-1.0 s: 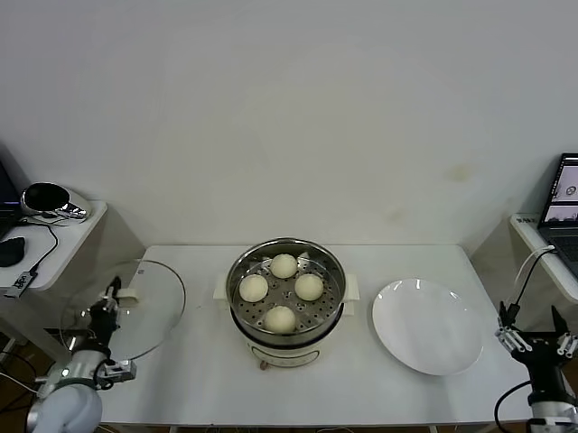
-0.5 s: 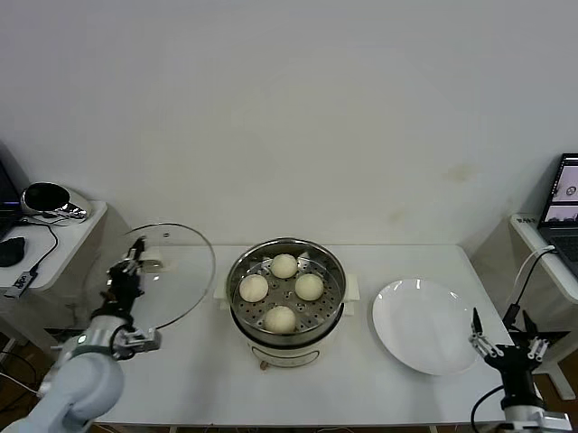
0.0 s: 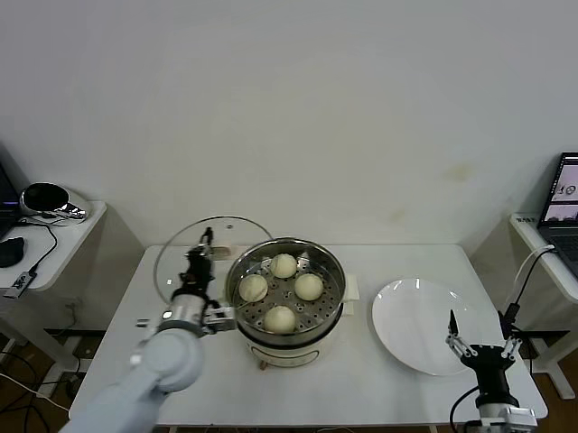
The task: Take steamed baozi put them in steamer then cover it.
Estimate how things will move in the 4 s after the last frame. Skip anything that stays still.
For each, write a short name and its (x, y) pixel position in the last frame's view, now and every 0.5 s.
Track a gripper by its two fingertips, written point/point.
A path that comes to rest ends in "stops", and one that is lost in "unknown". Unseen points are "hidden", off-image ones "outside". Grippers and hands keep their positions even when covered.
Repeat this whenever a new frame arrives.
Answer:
glass lid with cream handle: (215, 266) (273, 266) (283, 275) (285, 284) stops
robot's left gripper: (202, 225)/(203, 228) (264, 226)/(265, 228) (281, 234)/(281, 236) (282, 243)/(282, 245) (285, 245)/(285, 248) (283, 243)/(285, 254) (265, 246)/(274, 272) (182, 270)/(223, 289) (144, 335)/(189, 332)
robot's right gripper: (496, 308)/(451, 306) (491, 309)/(446, 307) (489, 309)/(444, 308) (486, 309)/(442, 308) (486, 309)/(441, 308) (485, 309)/(440, 308) (484, 309)/(440, 309) (473, 311)/(431, 313) (440, 330)/(401, 336)

